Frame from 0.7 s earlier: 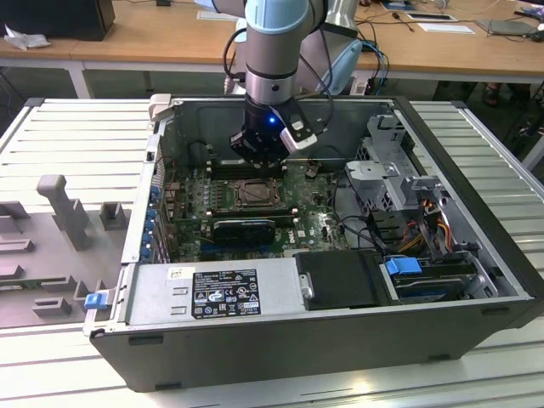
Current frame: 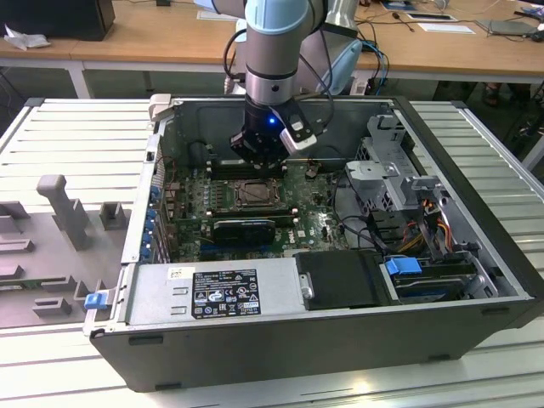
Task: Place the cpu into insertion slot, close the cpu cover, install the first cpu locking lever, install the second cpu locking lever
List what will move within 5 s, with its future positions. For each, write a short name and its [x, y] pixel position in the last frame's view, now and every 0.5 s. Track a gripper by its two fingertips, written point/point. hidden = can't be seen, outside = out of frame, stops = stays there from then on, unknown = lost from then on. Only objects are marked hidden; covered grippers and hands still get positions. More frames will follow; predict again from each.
gripper: [264, 178]/[263, 178] [264, 179]/[263, 179] [264, 180]/[263, 180] [264, 179]/[263, 179] [264, 173]/[264, 173] [264, 173]/[264, 173] [265, 173]/[264, 173] [265, 174]/[264, 174] [265, 176]/[265, 176] [265, 178]/[265, 178] [266, 167]/[266, 167]

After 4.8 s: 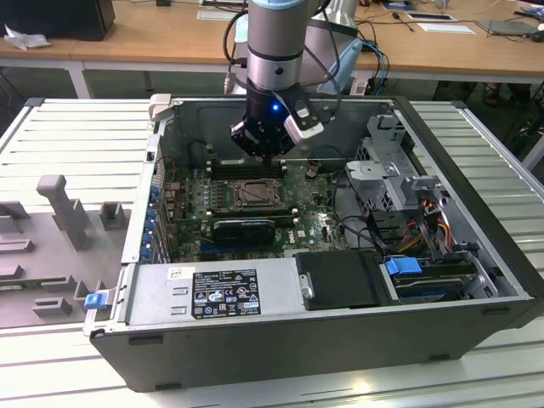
gripper: [266, 173]/[265, 173] [267, 176]/[267, 176] [268, 183]/[268, 183] [269, 190]/[268, 190] [267, 196]/[267, 196] [252, 199]/[251, 199] [243, 201]/[243, 201] [241, 207]/[241, 207] [239, 208]/[238, 208] stops

